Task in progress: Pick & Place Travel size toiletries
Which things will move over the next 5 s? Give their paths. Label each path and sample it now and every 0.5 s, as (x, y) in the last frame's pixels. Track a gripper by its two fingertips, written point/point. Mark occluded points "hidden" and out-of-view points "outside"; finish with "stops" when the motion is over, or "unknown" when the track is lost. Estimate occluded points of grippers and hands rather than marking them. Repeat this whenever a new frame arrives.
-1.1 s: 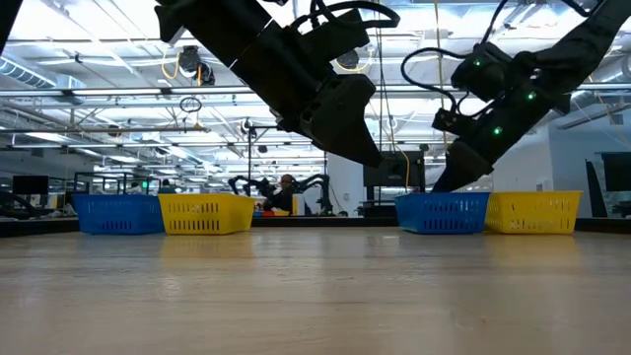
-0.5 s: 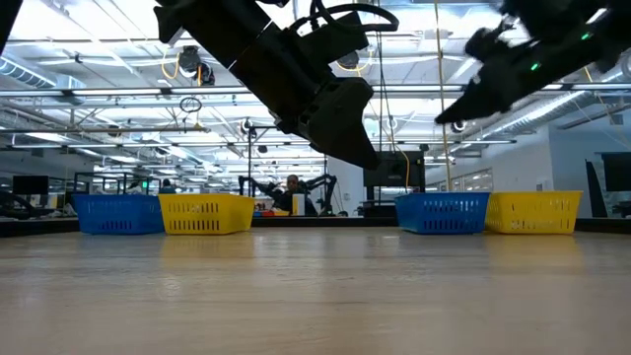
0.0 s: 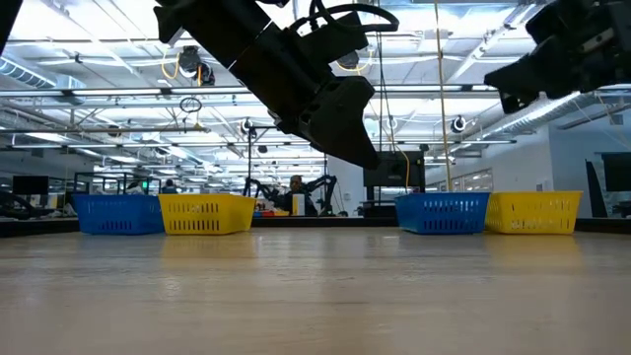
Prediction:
robot's left gripper: (353, 152)/(377, 163) (353, 152)/(377, 163) (353, 153)/(377, 164) (351, 155)/(375, 165) (350, 155)/(374, 166) (342, 143)/(364, 153) (257, 110)/(258, 109) (184, 82)/(184, 81) (150, 79)/(150, 79) (140, 81)/(137, 79) (139, 81)/(137, 79)
robot's right gripper: (489, 87)/(489, 87) (520, 70)/(520, 70) (496, 87)/(496, 87) (504, 93)/(504, 93) (508, 119)/(508, 119) (503, 136)/(503, 136) stops

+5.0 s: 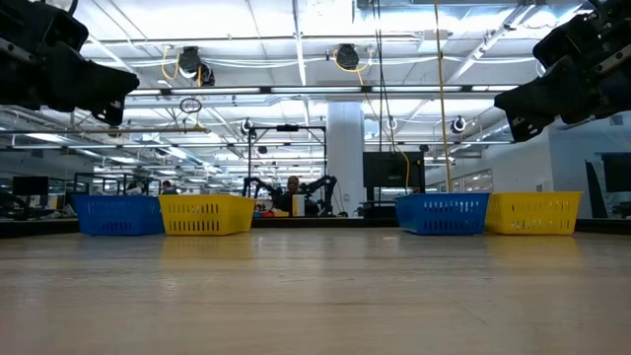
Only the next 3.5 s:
robot's right gripper: (503, 135)/(503, 135) (504, 137)/(504, 137) (504, 136)/(504, 136) (506, 133)/(506, 133) (497, 122)/(497, 122) (493, 122)/(493, 122) (492, 114)/(492, 114) (492, 114)/(492, 114)

